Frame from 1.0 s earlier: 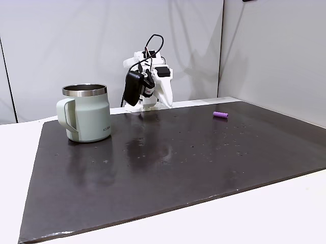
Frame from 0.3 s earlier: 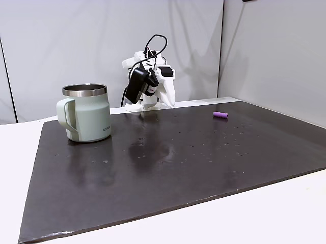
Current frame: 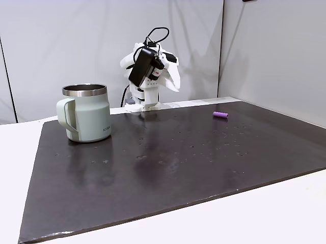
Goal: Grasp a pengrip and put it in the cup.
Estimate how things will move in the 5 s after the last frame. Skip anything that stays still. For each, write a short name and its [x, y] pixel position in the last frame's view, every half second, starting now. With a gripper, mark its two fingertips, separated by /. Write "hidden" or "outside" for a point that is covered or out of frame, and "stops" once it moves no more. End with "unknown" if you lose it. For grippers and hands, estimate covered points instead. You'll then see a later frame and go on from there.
purple pen grip: [221, 115] [221, 115] [221, 115] [221, 115] [221, 115] [221, 115] [221, 115] [220, 115] [216, 116] [213, 96] [157, 73]
white robot gripper: [177, 92]/[179, 90] [178, 96]/[179, 95] [191, 106]/[193, 105] [200, 109]/[202, 107] [207, 109]/[211, 108] [210, 110]/[216, 108] [211, 113]/[219, 111] [214, 117]/[222, 113] [216, 119]/[220, 115] [212, 99]/[216, 95] [155, 75]/[161, 72]

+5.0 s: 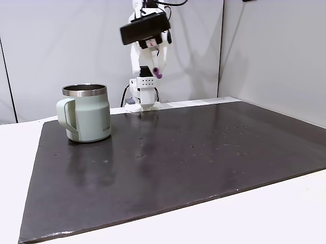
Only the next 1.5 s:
purple pen grip: [157, 73] [92, 77] [84, 76] hidden
white robot gripper: [155, 75]/[161, 72] [91, 76]/[92, 78] [83, 76]/[83, 78] [80, 80]/[90, 72]

